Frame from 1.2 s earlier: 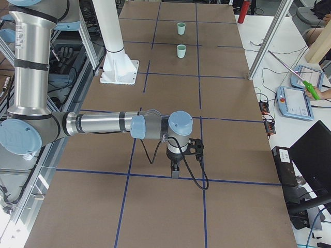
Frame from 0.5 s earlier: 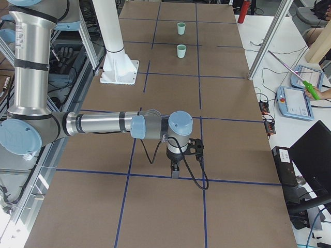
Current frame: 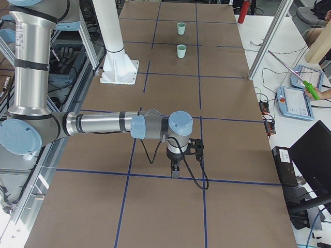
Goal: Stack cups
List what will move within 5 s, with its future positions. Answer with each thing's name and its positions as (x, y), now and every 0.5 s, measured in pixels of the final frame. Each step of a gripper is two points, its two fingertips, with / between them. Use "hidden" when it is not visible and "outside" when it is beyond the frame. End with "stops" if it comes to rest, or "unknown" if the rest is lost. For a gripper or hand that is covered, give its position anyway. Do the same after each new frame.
pale green cup: (181, 28) (181, 28) (181, 28) (181, 27) (181, 26) (182, 24) (184, 17) (184, 28) (184, 33) (183, 38) (183, 43)
right gripper: outside outside (183, 24)/(183, 21) (182, 23)/(182, 21) (182, 23)/(182, 21) (182, 21)/(182, 19) (184, 14)/(184, 13) (184, 24)/(184, 23) (184, 30)/(184, 28) (184, 35)/(184, 33) (185, 36)/(185, 34)

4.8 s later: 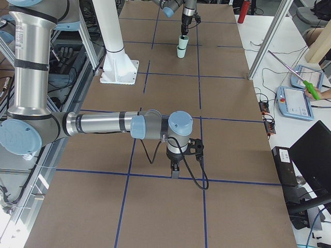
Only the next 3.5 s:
pale green cup: (183, 42) (182, 45) (182, 47) stops
right gripper: (184, 39)/(184, 37) (188, 30)/(188, 28) (193, 22)/(192, 20) (196, 16)/(195, 14) outside outside outside outside

